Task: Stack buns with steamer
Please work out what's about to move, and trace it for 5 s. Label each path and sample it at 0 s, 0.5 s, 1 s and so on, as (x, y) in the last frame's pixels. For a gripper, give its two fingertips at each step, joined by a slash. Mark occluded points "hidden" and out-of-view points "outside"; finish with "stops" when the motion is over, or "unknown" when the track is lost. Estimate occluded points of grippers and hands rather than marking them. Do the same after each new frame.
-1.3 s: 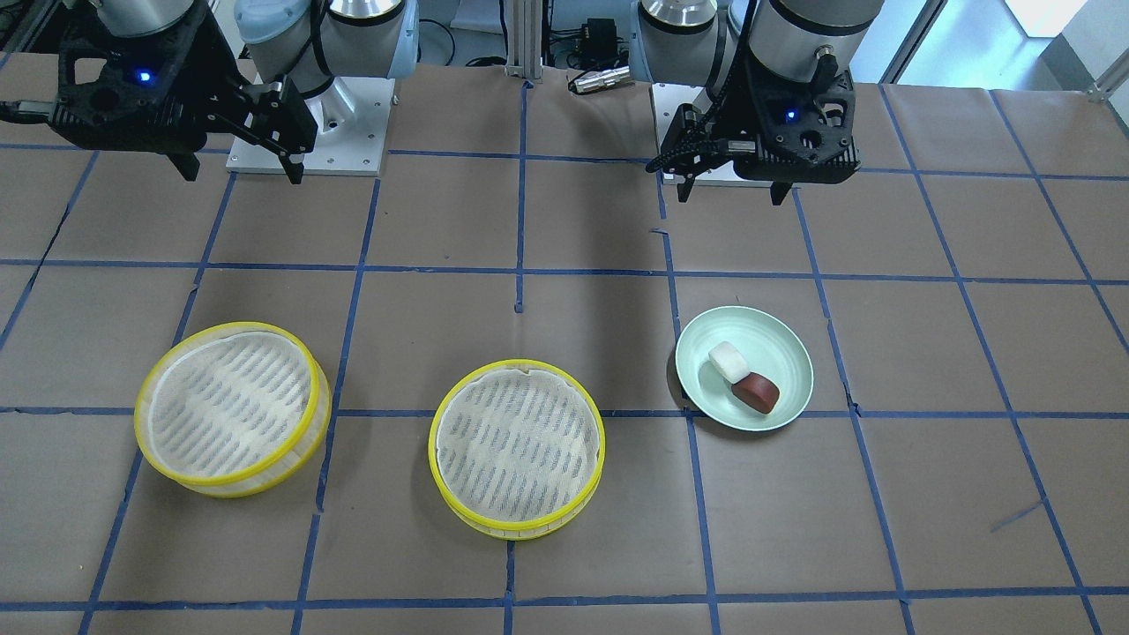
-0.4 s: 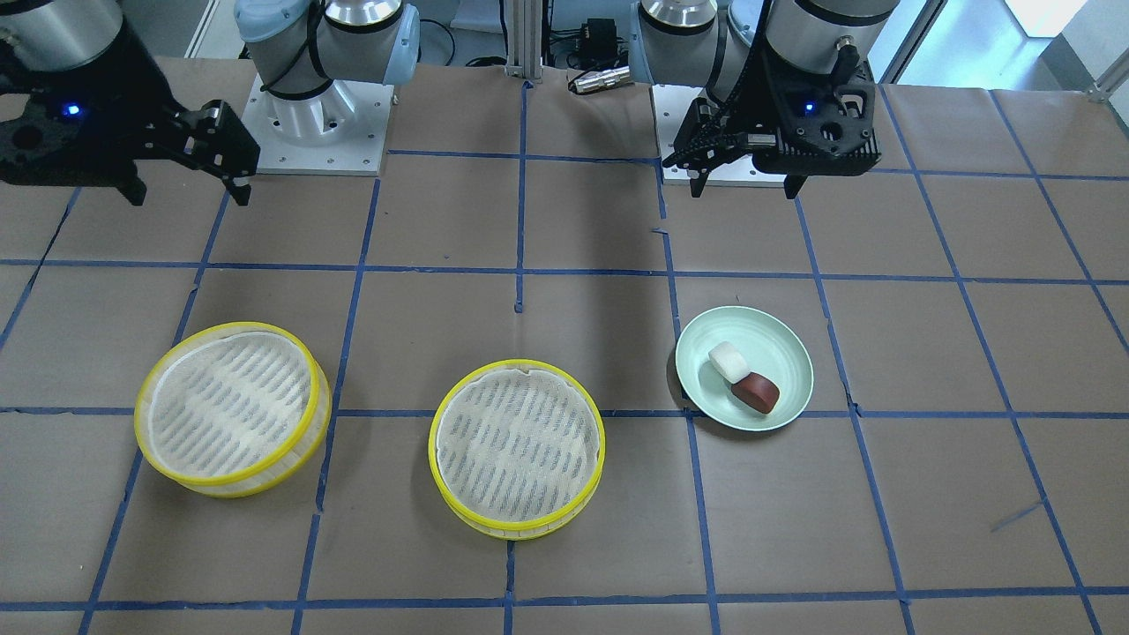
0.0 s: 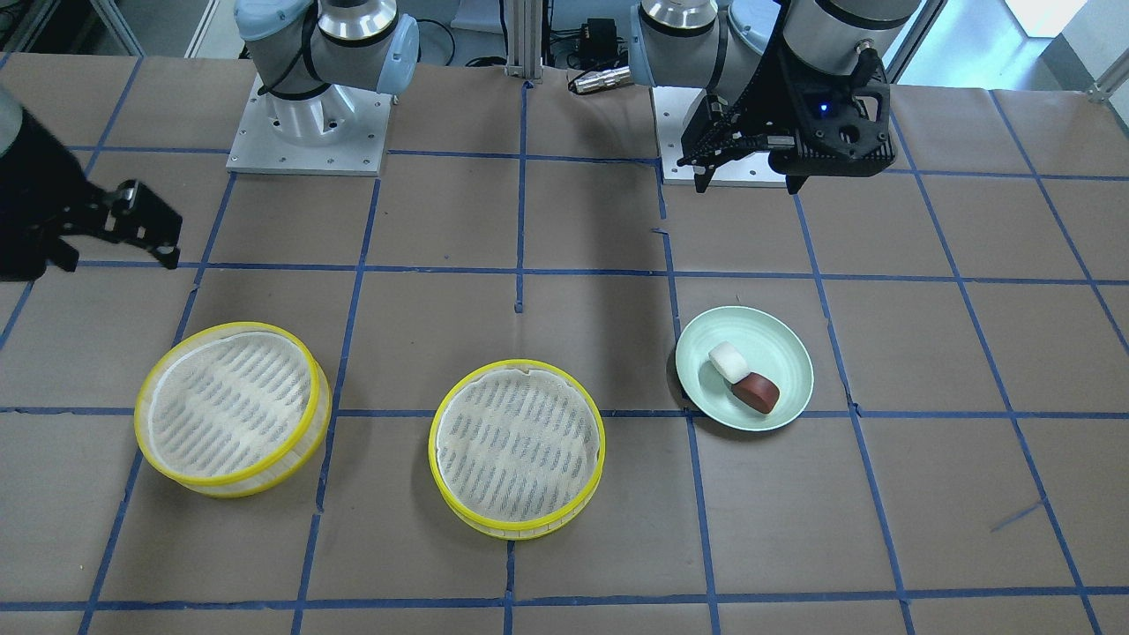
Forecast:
yellow-rimmed steamer tray: (233, 407) (233, 407) (233, 407) (232, 407) (225, 405) (219, 404) (217, 402) (231, 403) (246, 404) (344, 406) (441, 408)
white bun: (727, 362) (727, 362) (727, 362) (724, 363) (693, 377) (663, 391) (633, 405) (606, 418) (580, 431) stops
robot's left gripper: (783, 187)/(701, 186) (786, 201)/(706, 198) (773, 313)/(707, 314) (761, 351)/(703, 352) (739, 357)/(718, 357) (720, 369)/(715, 369) (614, 398)/(610, 398) (553, 420)/(535, 425) (604, 411)/(542, 424) (750, 394)/(684, 391) (771, 382)/(713, 375)
robot's right gripper: (146, 301)/(55, 304) (159, 371)/(81, 373) (190, 374)/(121, 375) (180, 382)/(115, 380) (169, 386)/(128, 384) (149, 387)/(139, 386) (129, 391)/(123, 391) (113, 388)/(106, 388) (150, 387)/(144, 386) (271, 374)/(265, 372) (392, 369)/(386, 367)

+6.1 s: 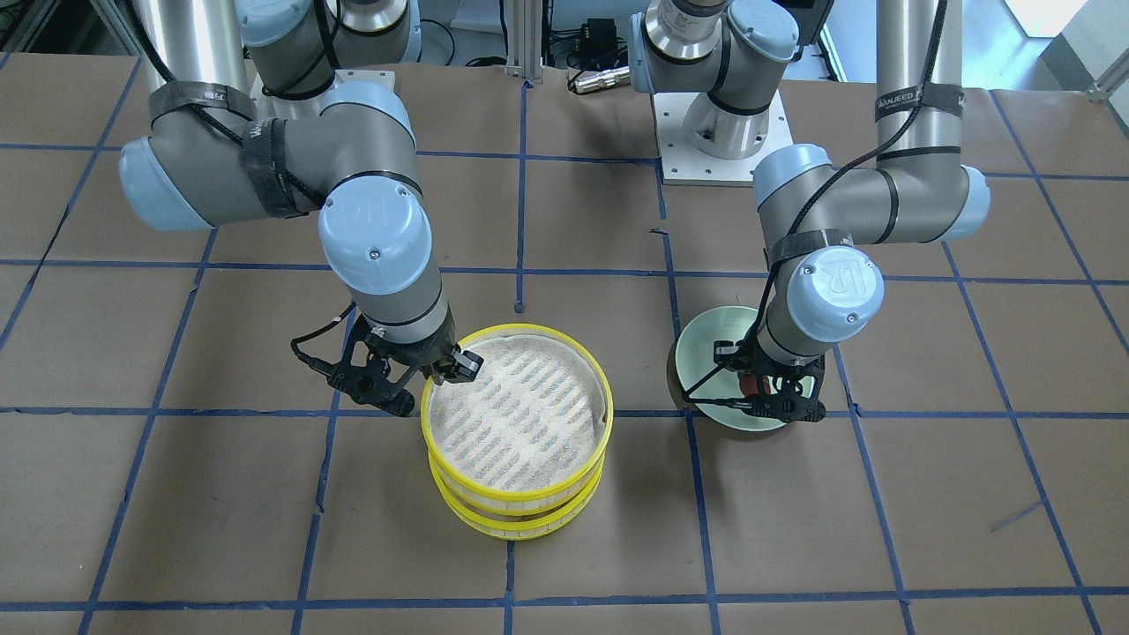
brown bun: (753, 385) (691, 387) (632, 393) (578, 411) (561, 419) (553, 424) stops
robot's left gripper: (753, 372)/(745, 371) (701, 370)/(694, 371) (618, 385)/(613, 387) (571, 388)/(565, 391) (597, 378)/(557, 398) (685, 369)/(621, 381) (767, 292)/(684, 296) (775, 222)/(689, 223) (776, 203)/(693, 206) stops
robot's right gripper: (441, 374)/(435, 372) (441, 377)/(436, 375) (441, 378)/(436, 376) (441, 382)/(436, 379) (448, 387)/(430, 379) (442, 399)/(394, 381) (358, 330)/(293, 318) (300, 206)/(214, 205) (310, 175)/(213, 179) stops

